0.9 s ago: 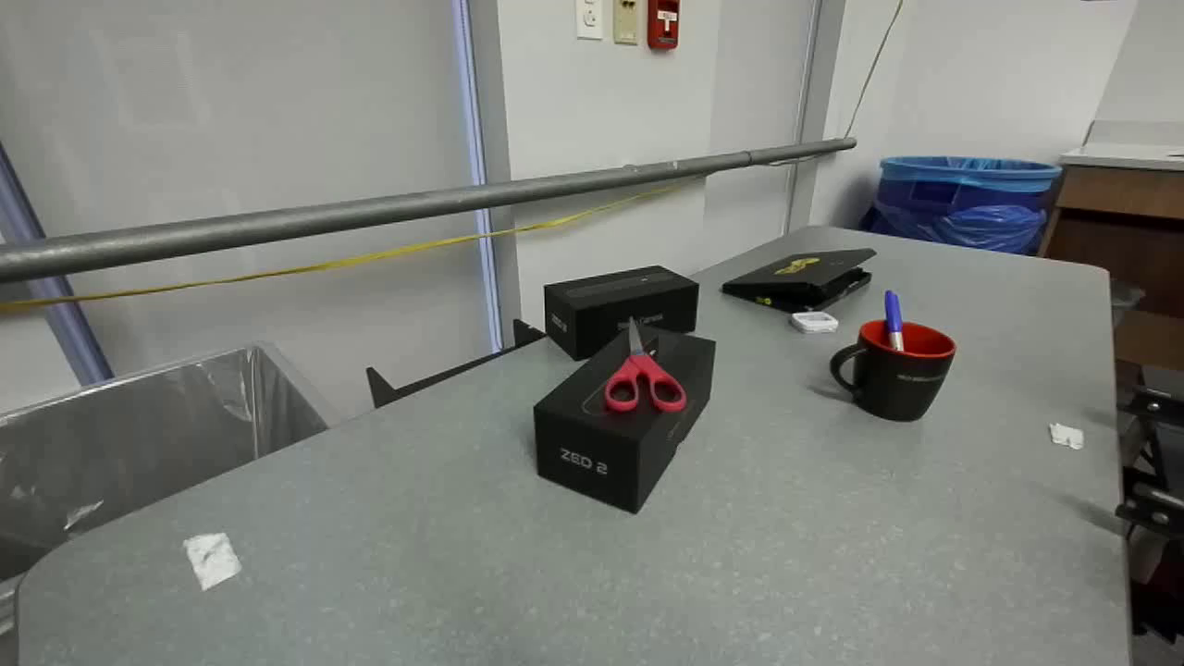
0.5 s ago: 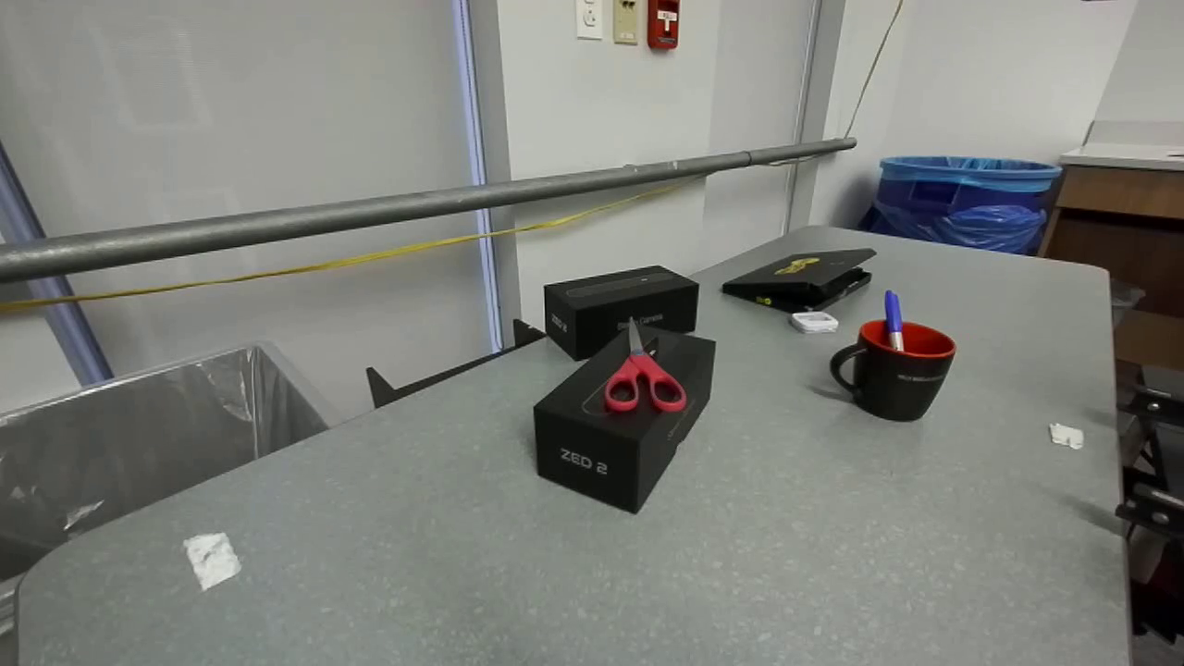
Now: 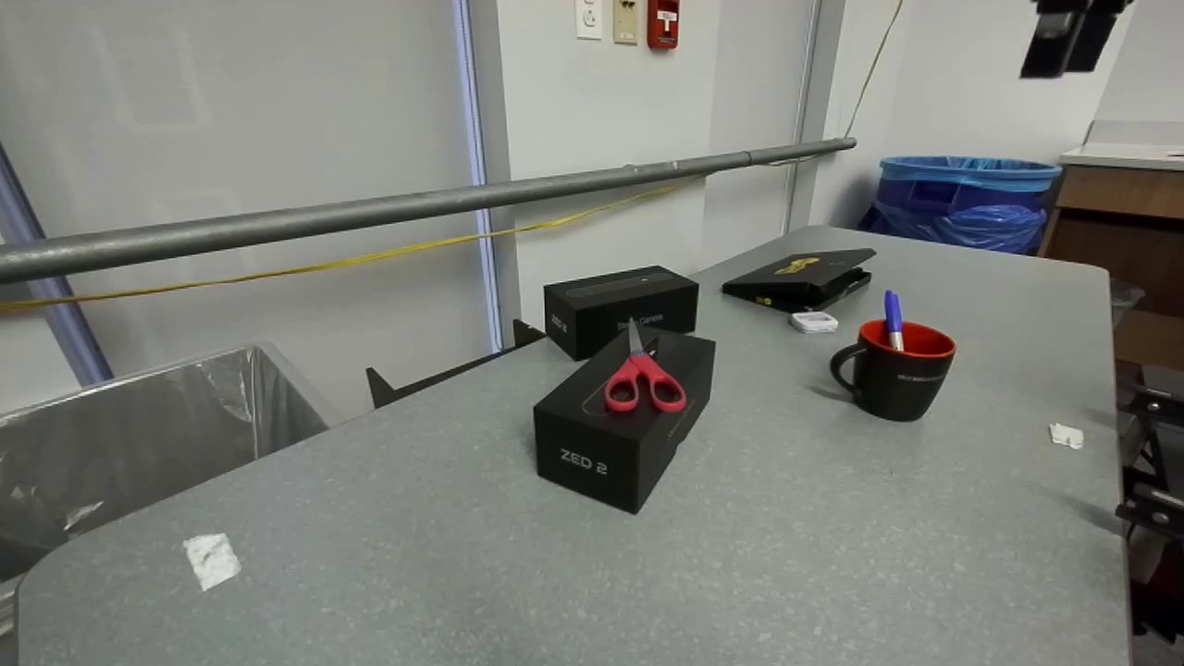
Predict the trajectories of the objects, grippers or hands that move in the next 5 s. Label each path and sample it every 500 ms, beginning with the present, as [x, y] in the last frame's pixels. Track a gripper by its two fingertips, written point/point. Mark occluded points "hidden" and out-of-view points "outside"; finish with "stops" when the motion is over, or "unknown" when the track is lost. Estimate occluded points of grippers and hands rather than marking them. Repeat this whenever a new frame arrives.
blue-capped marker: [895, 344] [895, 344] [895, 344] [895, 344] [895, 344] [895, 344] [895, 344] [899, 337] [926, 291] [954, 241] [940, 299]
gripper: [1074, 67]/[1040, 74] [1029, 187]/[975, 213] [1028, 190]/[973, 216] [998, 233]/[928, 261] [958, 268]/[885, 292] [925, 298]/[853, 318] [890, 313]/[856, 321] [877, 310]/[870, 311] [882, 259]/[875, 260] [936, 200]/[930, 201] [920, 273]/[914, 275]

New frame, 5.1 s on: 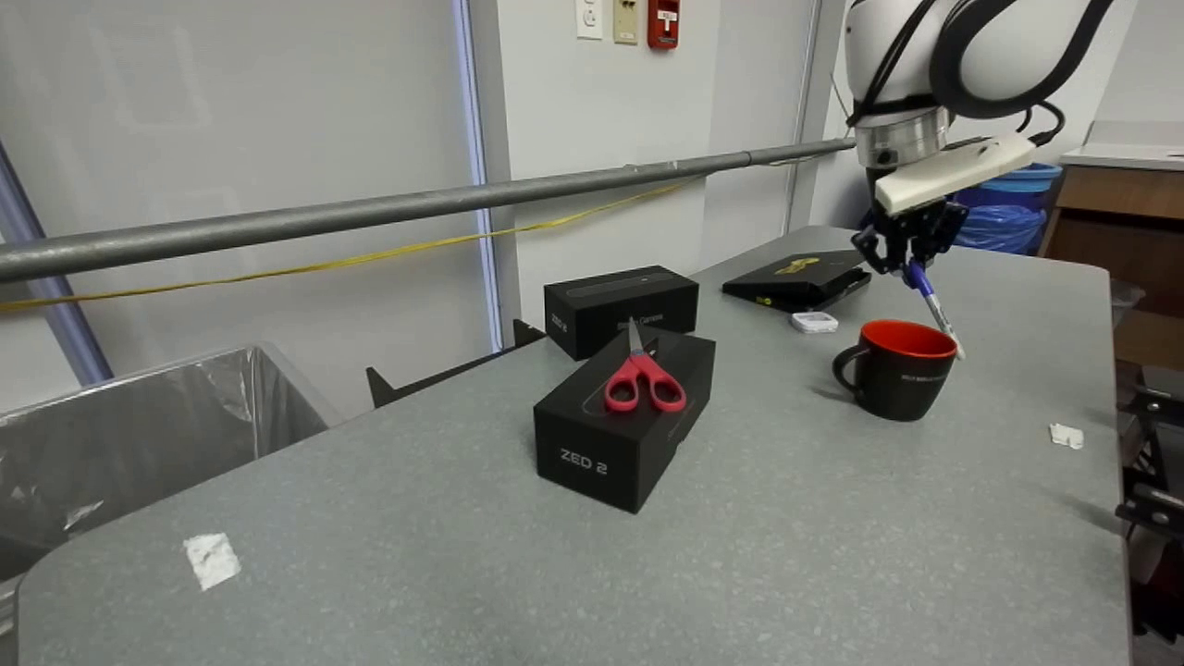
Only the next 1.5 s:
blue-capped marker: [936, 311] [917, 332] [933, 339] [951, 345]
gripper: [915, 282]/[909, 284] [892, 312]/[886, 314] [895, 300]/[864, 313] [905, 282]/[846, 306]

